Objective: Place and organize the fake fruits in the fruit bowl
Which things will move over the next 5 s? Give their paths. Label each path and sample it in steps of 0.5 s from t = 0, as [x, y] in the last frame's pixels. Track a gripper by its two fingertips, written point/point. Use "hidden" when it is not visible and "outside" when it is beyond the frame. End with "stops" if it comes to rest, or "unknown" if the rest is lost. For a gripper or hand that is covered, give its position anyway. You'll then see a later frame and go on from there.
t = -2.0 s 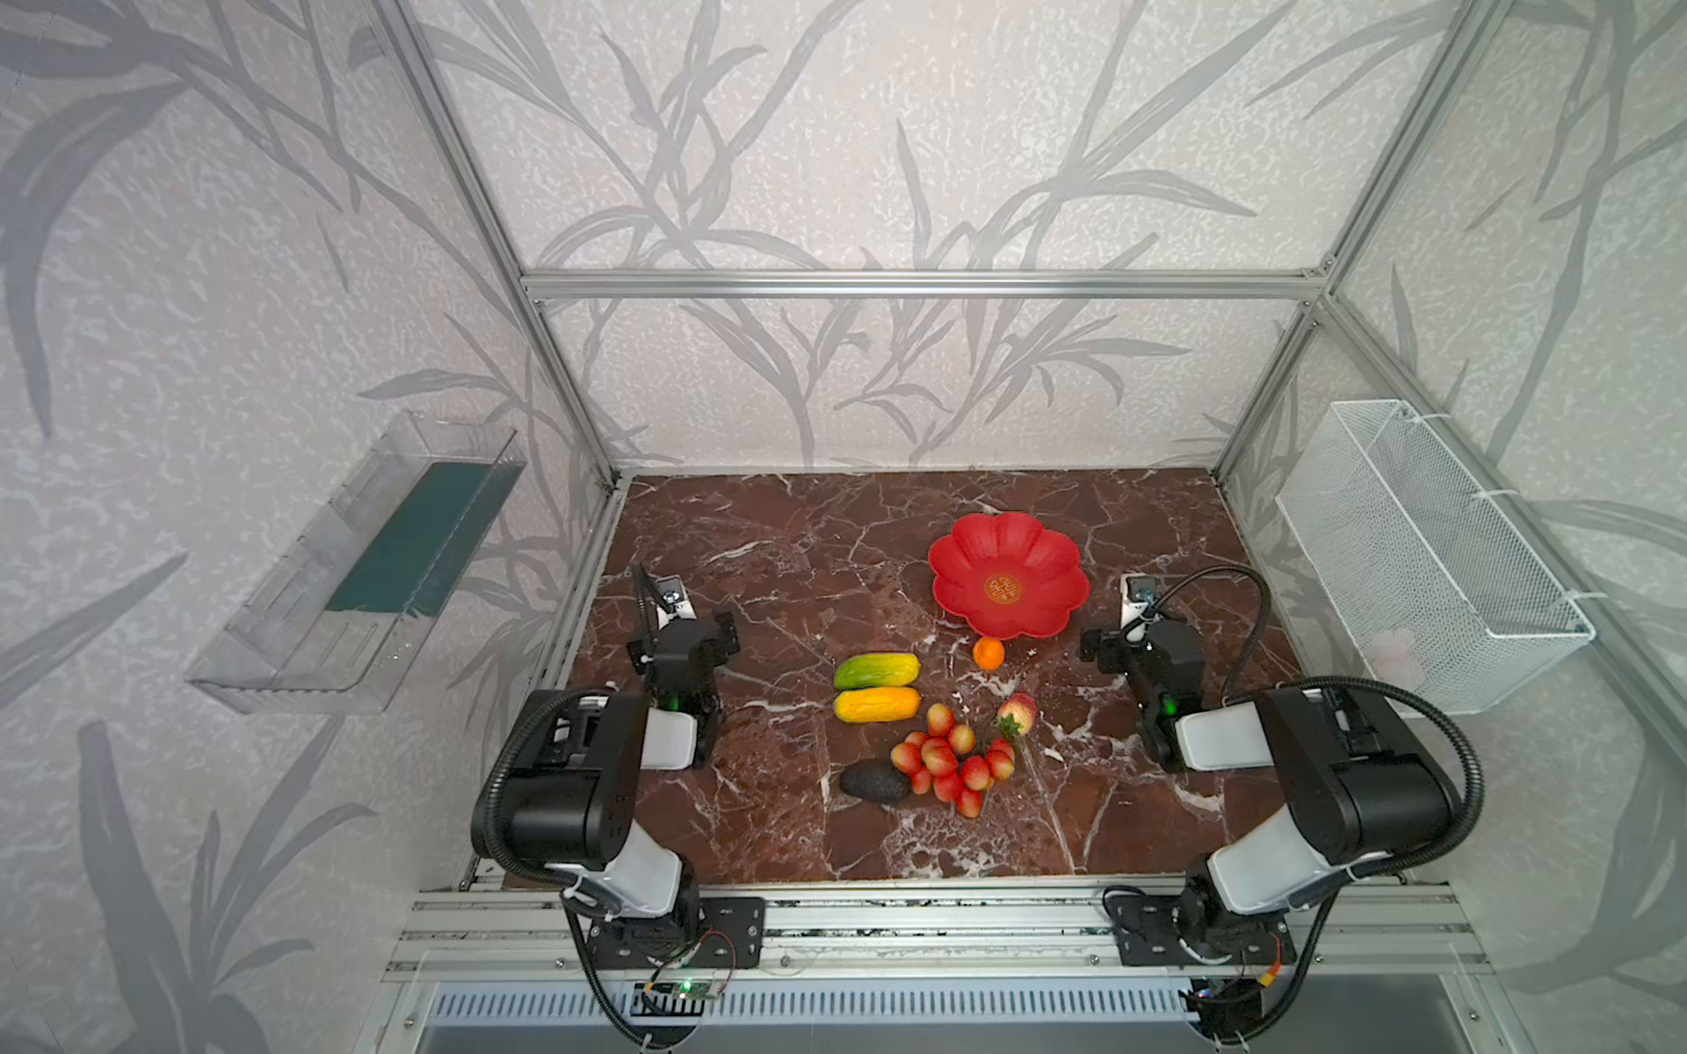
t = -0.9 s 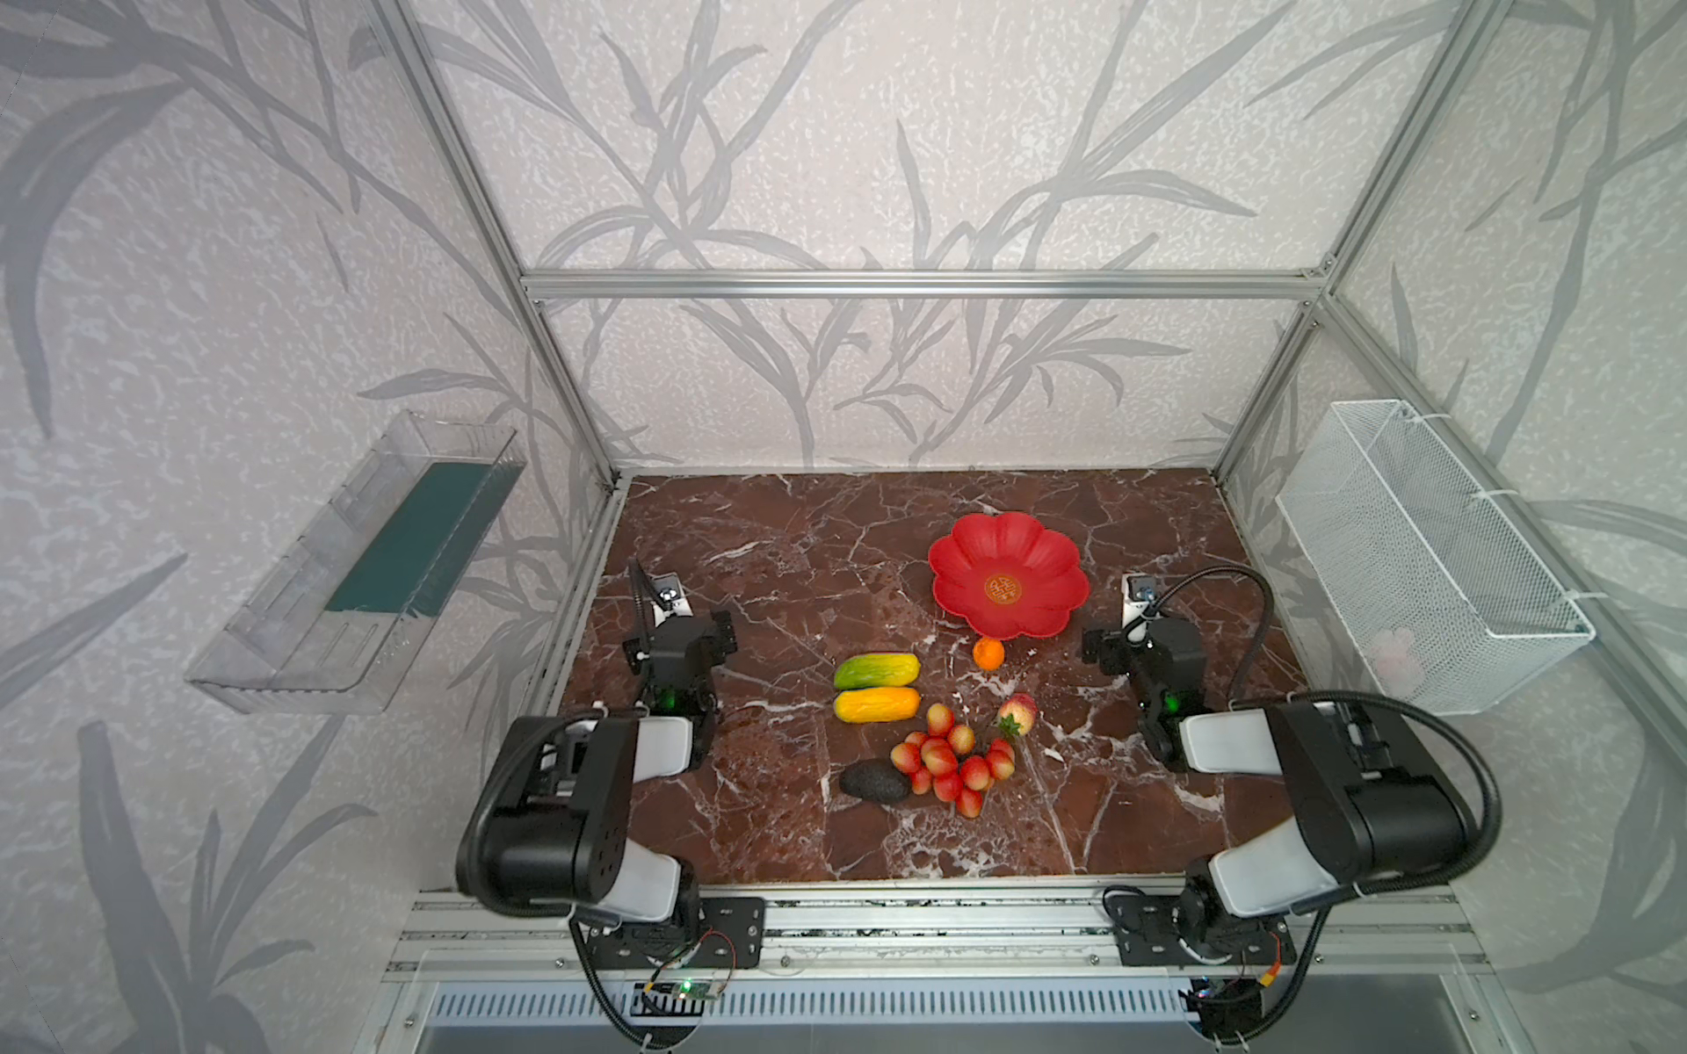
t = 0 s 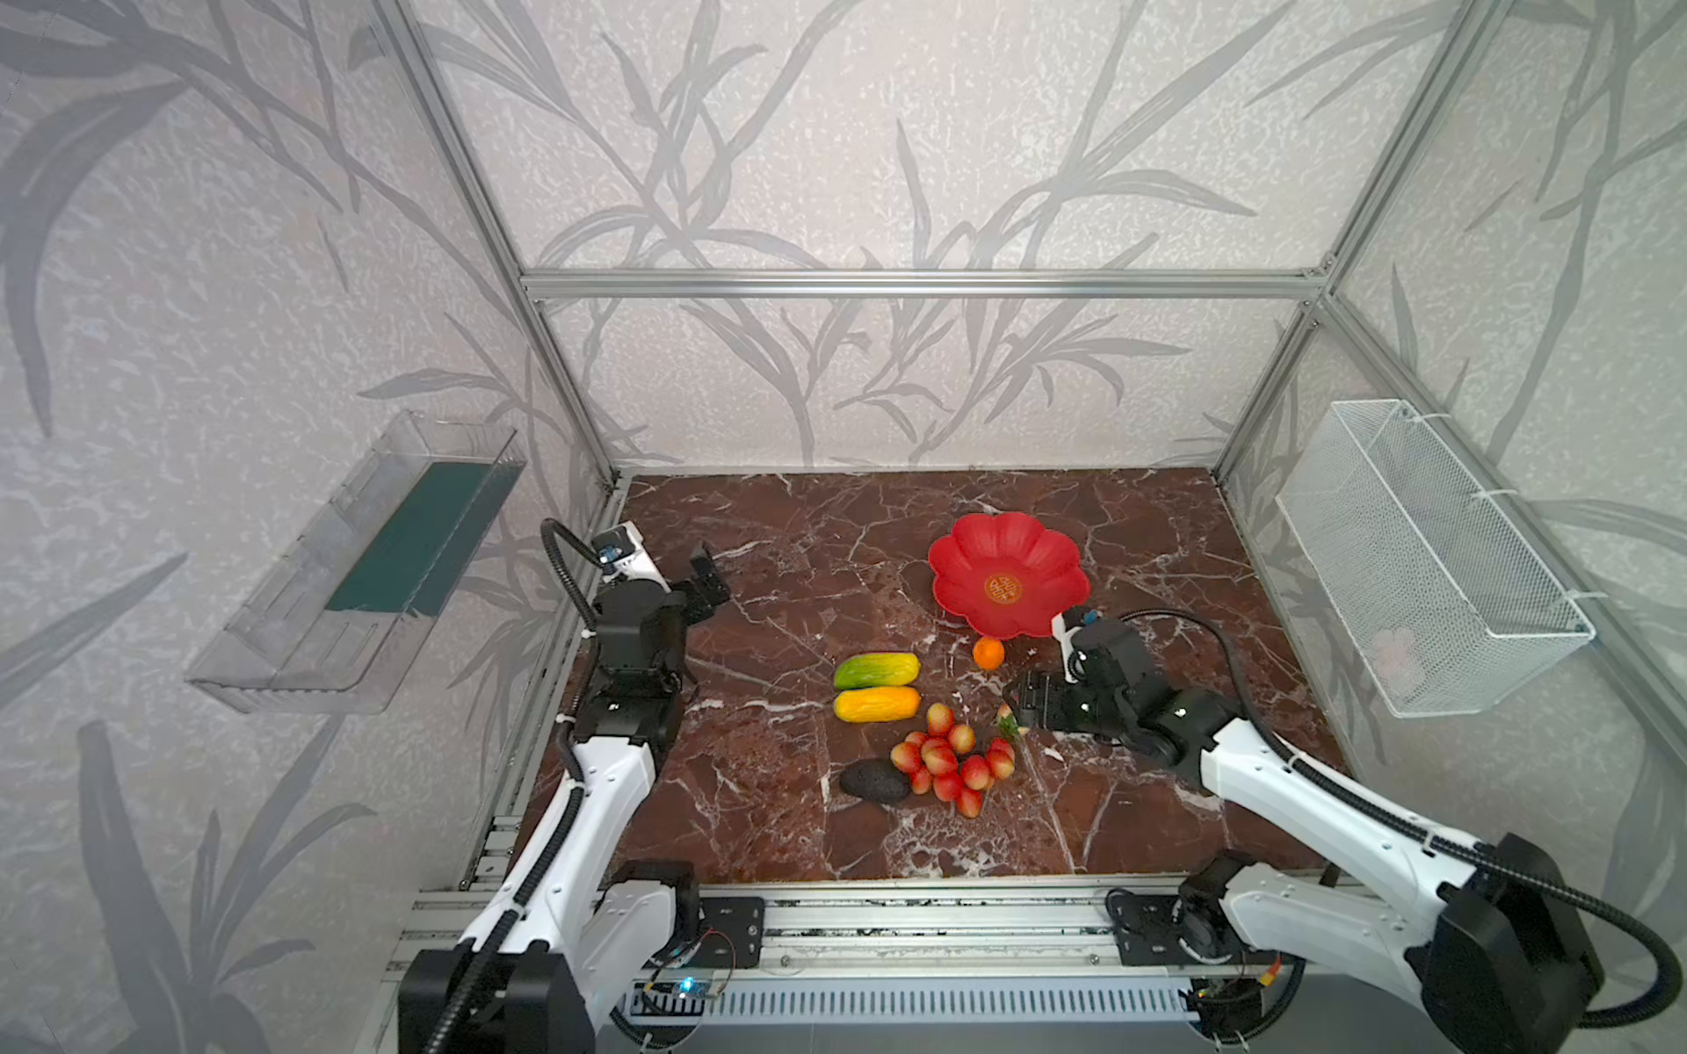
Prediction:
red-yellow apple with green leaves: [1017, 711] [1017, 711] hidden hidden hidden [1007, 582] stops
green-yellow mango: [878, 669] [878, 669] [878, 669] [878, 669] [878, 669] [878, 669] [878, 669] [878, 669] [878, 662] [918, 596] [966, 551]
robot's left gripper: [637, 569]/[701, 544] [625, 569]/[685, 539] [625, 572]/[685, 541] [650, 569]/[707, 545] [673, 562]/[726, 548] [750, 574]/[799, 583] [817, 621]/[858, 647] [856, 646]/[889, 673] [871, 649]/[893, 665] [899, 616]/[913, 624] [966, 543]/[980, 549]
robot's right gripper: [1003, 686]/[1051, 691] [990, 702]/[1030, 710] [1006, 696]/[1031, 699] [1008, 570]/[1032, 571] [990, 577]/[1011, 576] [989, 566]/[1041, 567] [1010, 633]/[1064, 635] [1026, 635]/[1081, 635] [1036, 642]/[1092, 642] [1042, 646]/[1099, 648] [1060, 649]/[1119, 652]

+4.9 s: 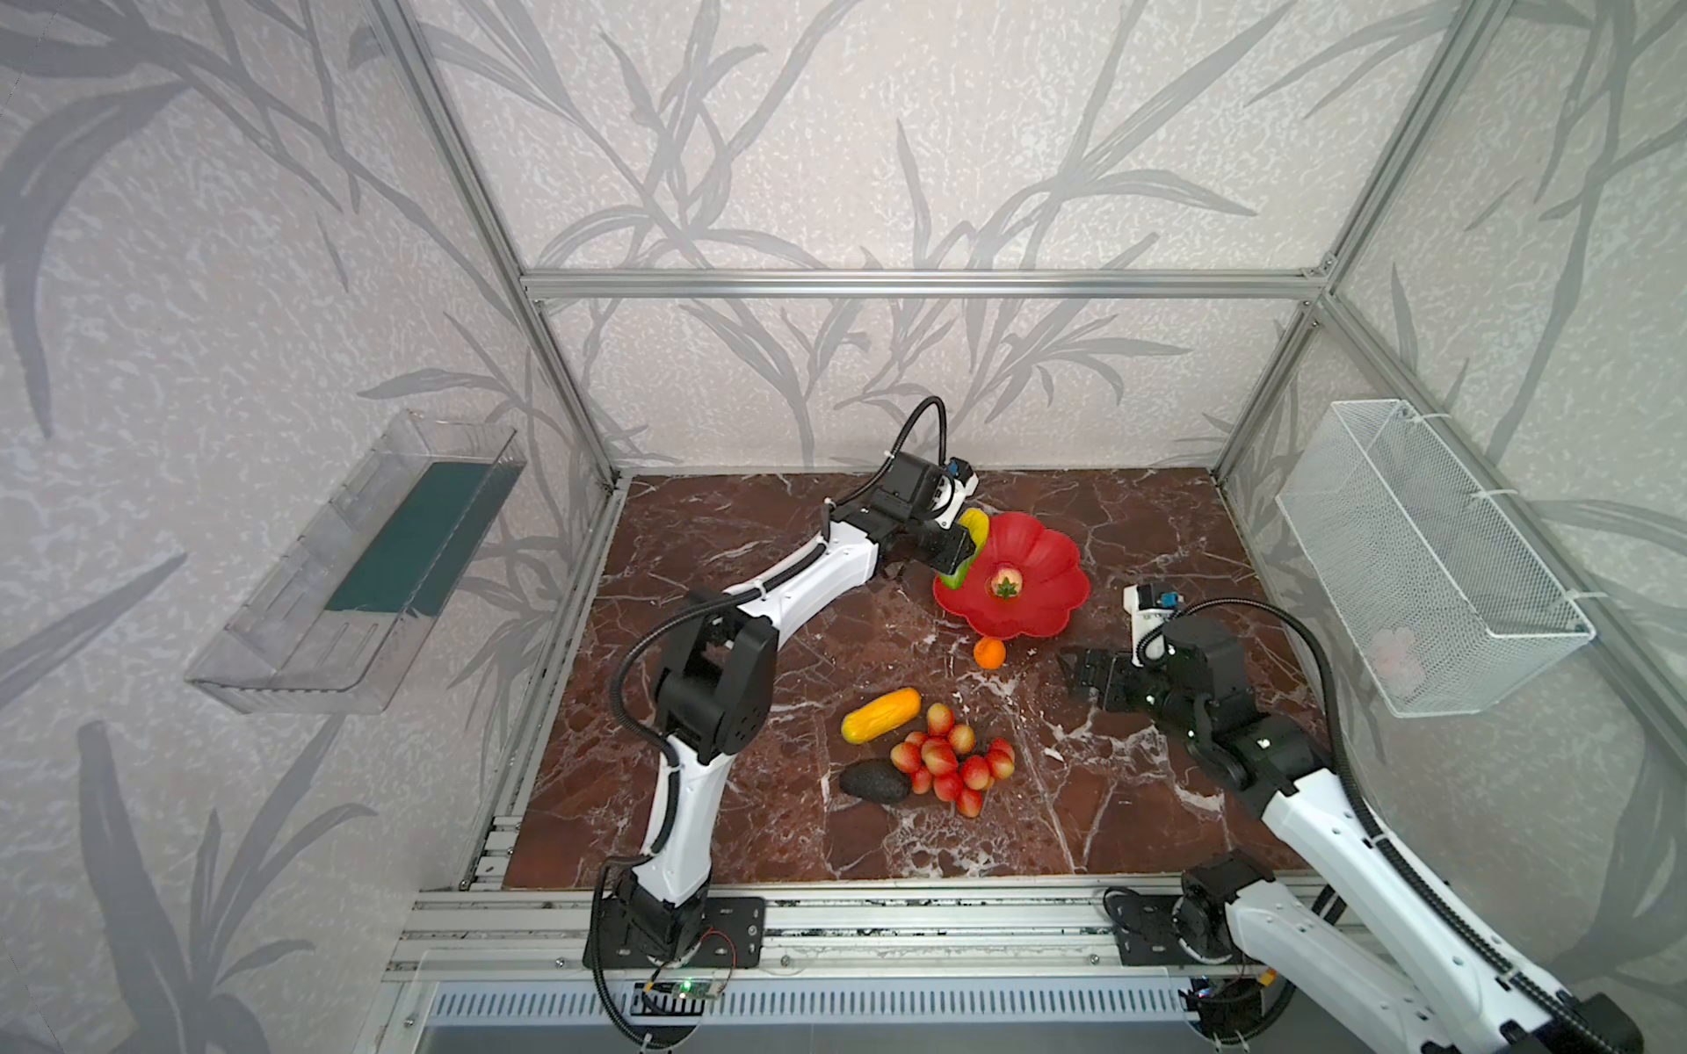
green-yellow mango: [965, 548] [975, 569] stops
dark avocado: [875, 780] [875, 780] [875, 780] [875, 780] [875, 780] [875, 780] [875, 780] [859, 778] [952, 620] [1044, 573] [1041, 585]
robot's left gripper: [960, 539]/[975, 546] [969, 560]/[988, 567] [969, 536]/[997, 546] [862, 623]/[898, 638] [780, 685]/[833, 694] [681, 630]/[760, 630] [651, 614]/[736, 611] [659, 610]/[741, 609] [666, 609]/[748, 610] [696, 609]/[773, 616] [747, 615]/[813, 631]
robot's right gripper: [1058, 647]/[1116, 650] [1068, 656]/[1127, 660] [1069, 656]/[1129, 660] [1061, 658]/[1121, 661] [989, 676]/[1039, 650] [873, 766]/[896, 716] [853, 799]/[867, 759] [844, 793]/[854, 769] [922, 611]/[939, 603] [1030, 562]/[1050, 564] [1023, 569]/[1055, 572]

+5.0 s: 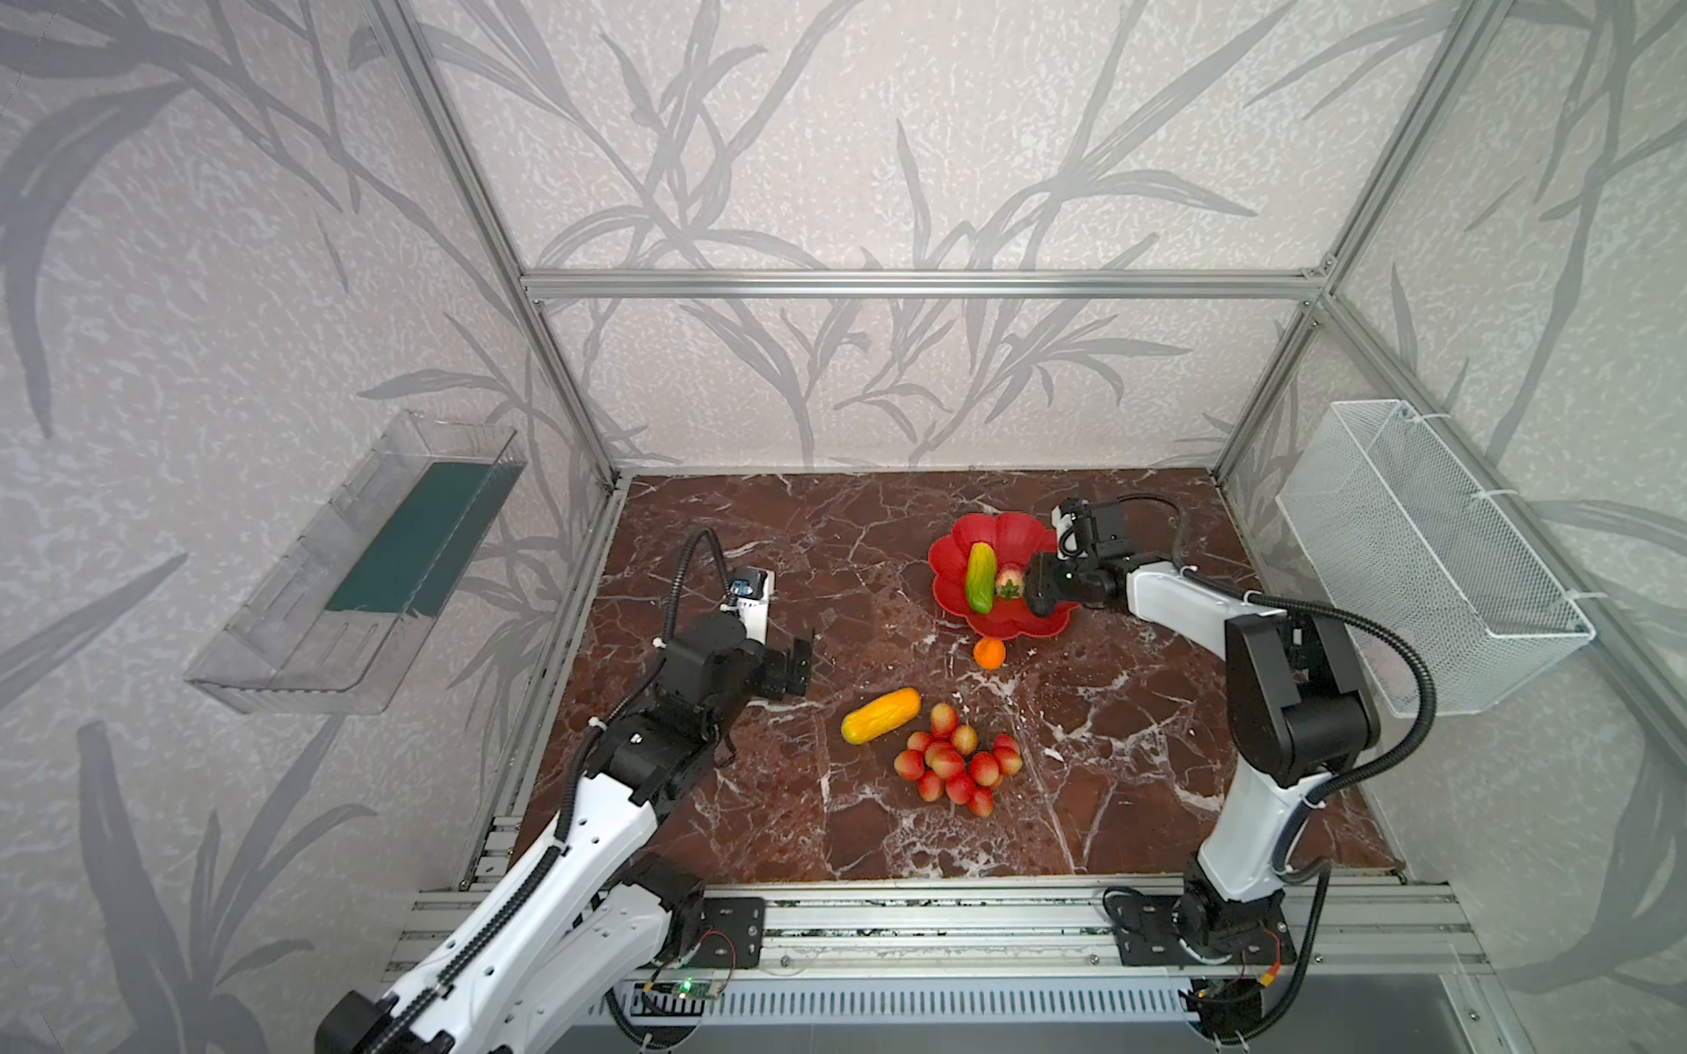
long yellow fruit: [880, 714] [880, 714] [880, 714] [880, 714] [880, 709] [936, 612] [955, 576] stops
robot's left gripper: [744, 614]/[811, 629] [800, 630]/[848, 646] [861, 690]/[901, 711] [863, 695]/[903, 716] [872, 704]/[893, 714] [940, 594]/[959, 601] [952, 566]/[974, 571] [955, 551]/[987, 557] [854, 510]/[910, 524] [774, 553]/[840, 569] [763, 549]/[830, 562]
robot's right gripper: [1024, 570]/[1054, 573] [1042, 552]/[1091, 560] [1052, 606]/[1101, 611] [1059, 618]/[1110, 623] [1060, 621]/[1111, 625] [1063, 631]/[1116, 638] [1069, 638]/[1121, 649] [1071, 643]/[1125, 654] [1019, 666]/[1065, 671] [982, 654]/[1022, 657] [969, 650]/[1001, 652]

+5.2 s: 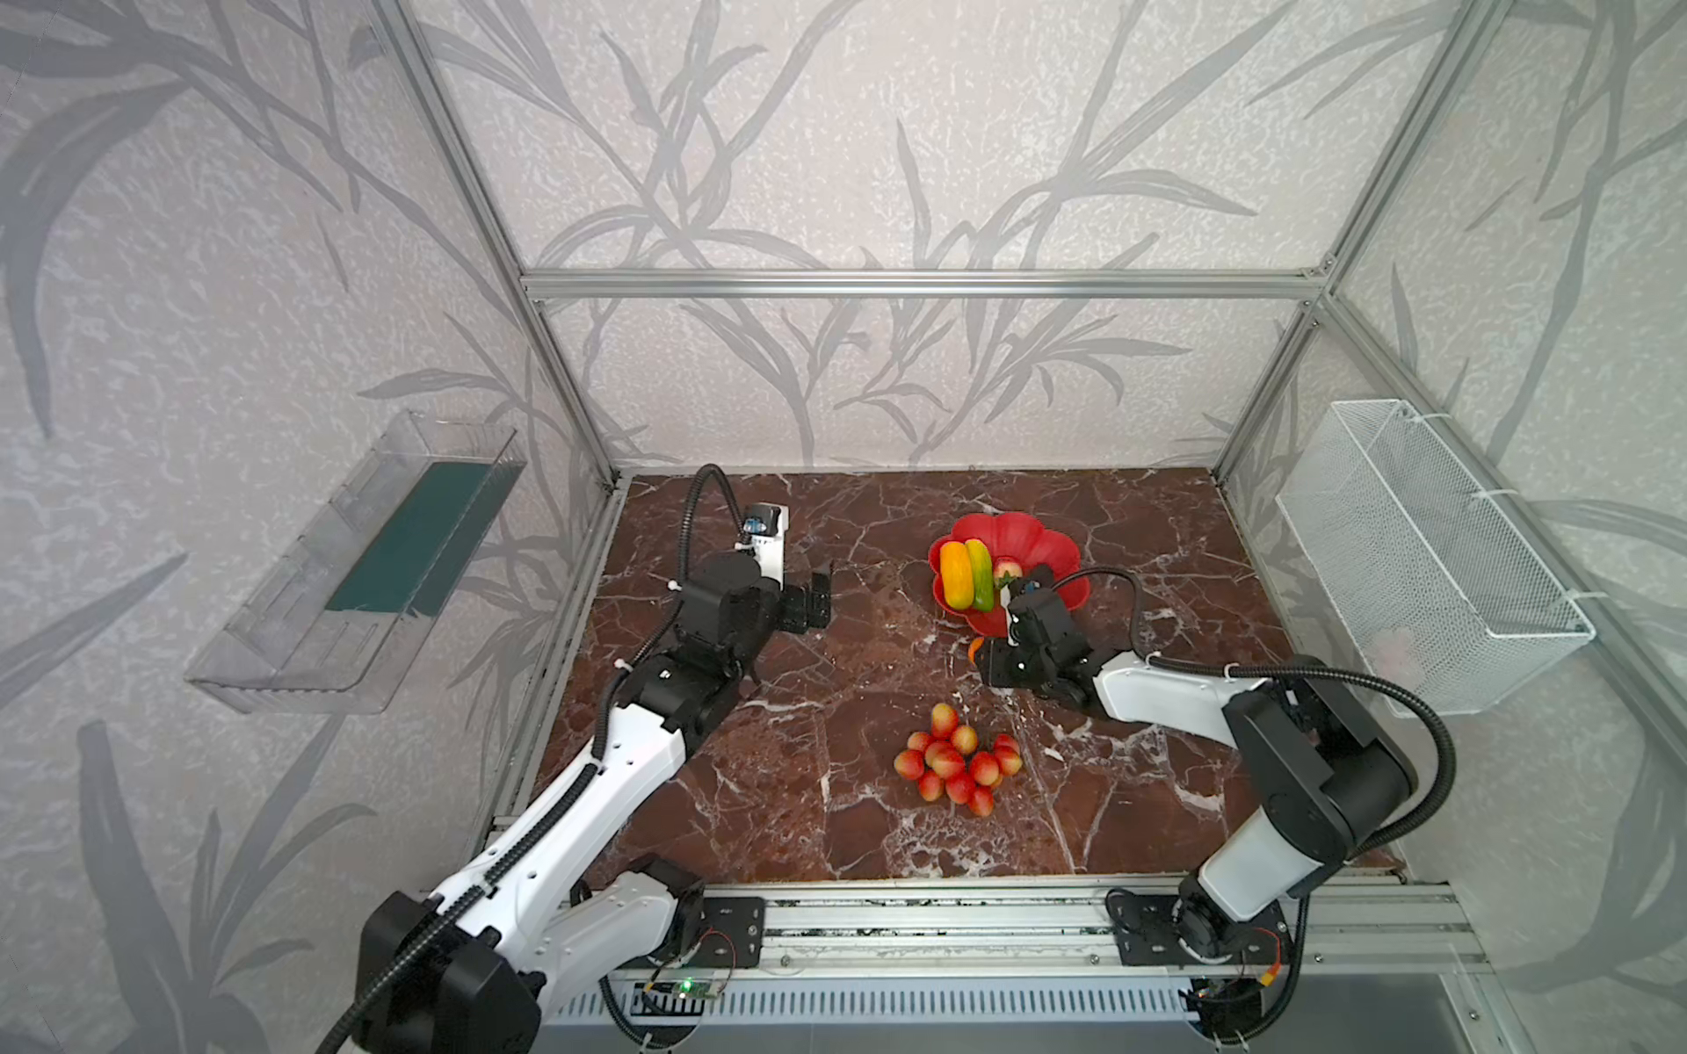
small orange: [983, 651] [998, 645] [1021, 612] [1008, 606] stops
robot's right gripper: [973, 652]/[995, 654] [998, 649]/[1013, 649] [1017, 610]/[1032, 609] [1004, 600]/[1020, 600] [998, 586]/[1038, 586] [1013, 703]/[1052, 701] [981, 747]/[1016, 749] [983, 748]/[1013, 752] [995, 765]/[1025, 771] [984, 765]/[1005, 769] [975, 745]/[993, 747]

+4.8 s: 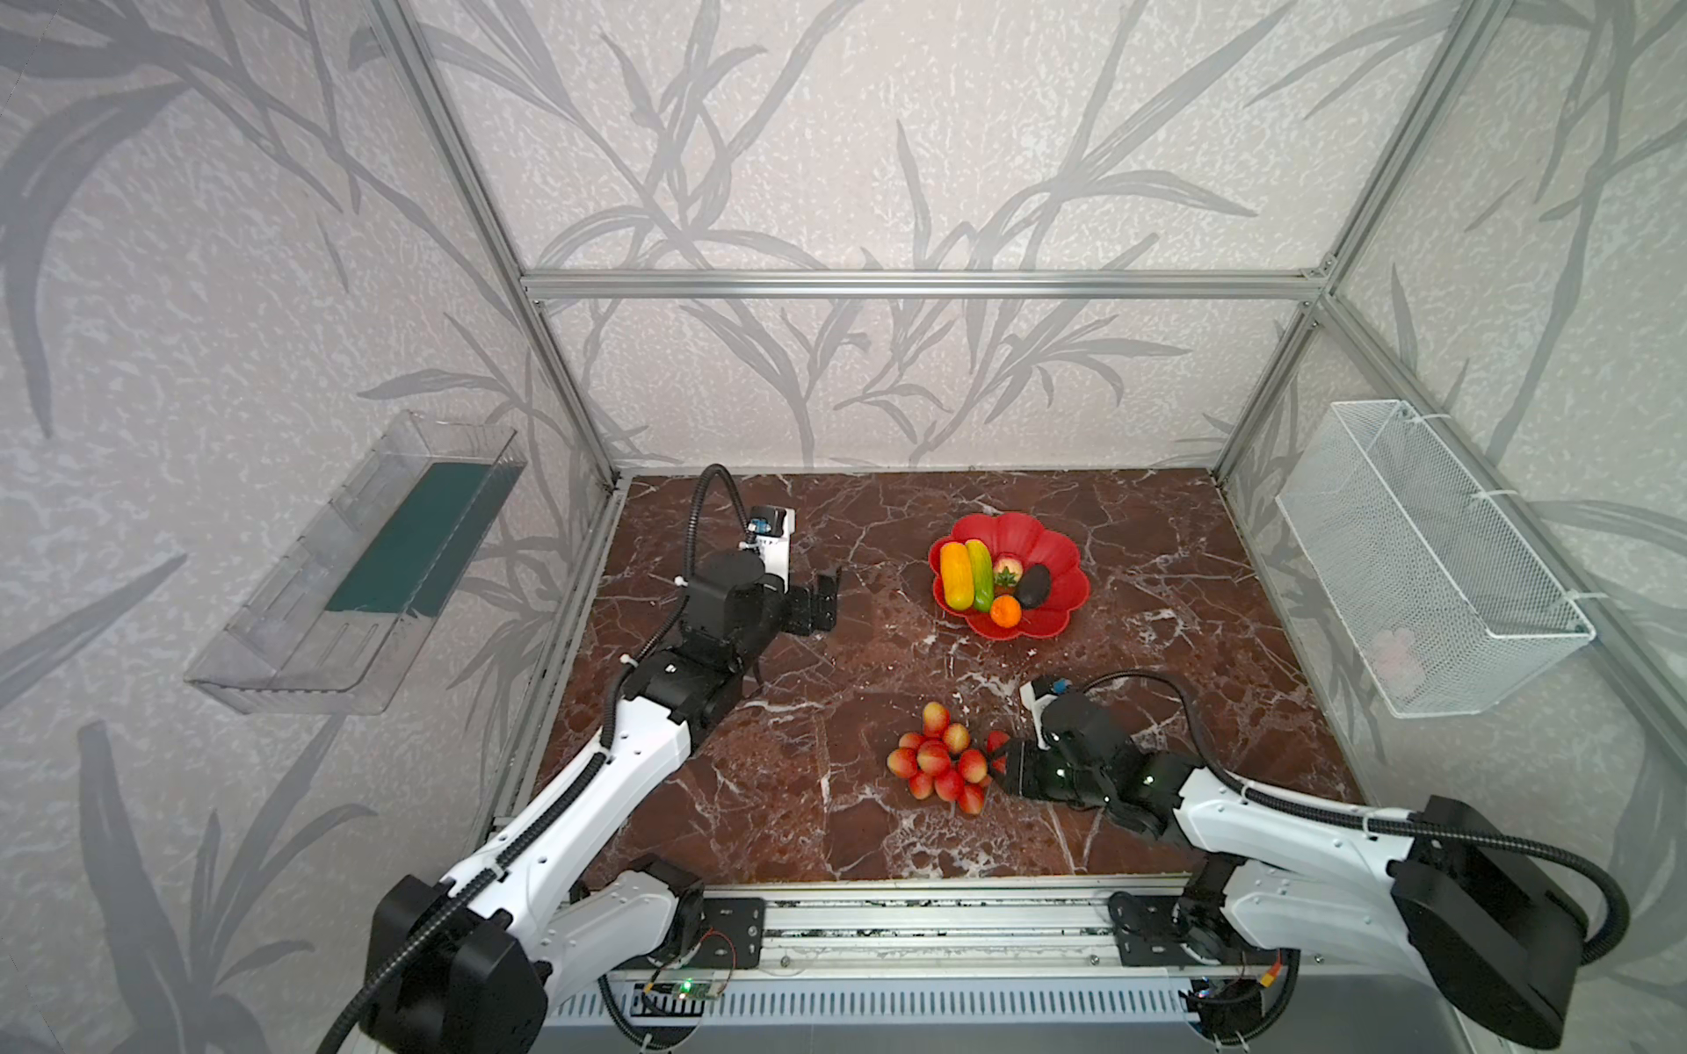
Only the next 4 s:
bunch of red lychees: [946, 759] [944, 734] [932, 665] [1004, 582] stops
robot's left gripper: [773, 554]/[837, 566] [773, 554]/[837, 566] [770, 552]/[835, 564] [770, 552]/[835, 563] [770, 552]/[835, 563] [768, 551]/[833, 563] [711, 553]/[786, 557] [645, 628]/[711, 616] [651, 622]/[714, 608]
robot's right gripper: [981, 761]/[998, 764] [964, 687]/[983, 686] [944, 600]/[963, 596] [986, 537]/[1007, 535] [998, 540]/[1017, 541] [1008, 547]/[1039, 550] [1025, 541]/[1083, 541] [1087, 626]/[1153, 621] [1080, 617]/[1142, 610]

